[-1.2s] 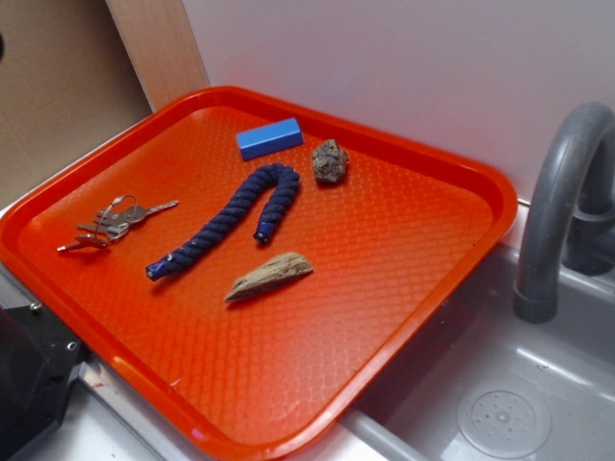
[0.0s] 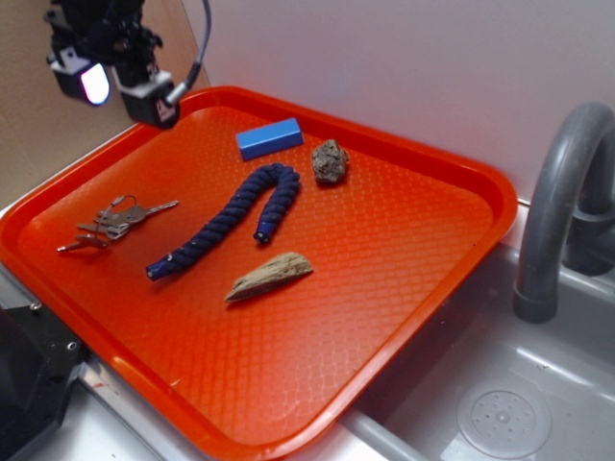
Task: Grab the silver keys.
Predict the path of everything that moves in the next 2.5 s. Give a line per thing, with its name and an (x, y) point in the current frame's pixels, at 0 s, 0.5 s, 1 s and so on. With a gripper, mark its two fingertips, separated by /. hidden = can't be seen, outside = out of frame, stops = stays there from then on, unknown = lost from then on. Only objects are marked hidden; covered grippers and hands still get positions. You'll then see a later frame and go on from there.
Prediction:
silver keys on ring: (115, 223) (115, 223) (113, 224) (124, 221) (167, 184) (144, 119)
robot's right gripper: (98, 104)/(152, 123) (77, 175)/(131, 198) (116, 222)/(164, 242) (161, 209)/(188, 221) (169, 170)/(182, 176) (122, 76)/(130, 80)

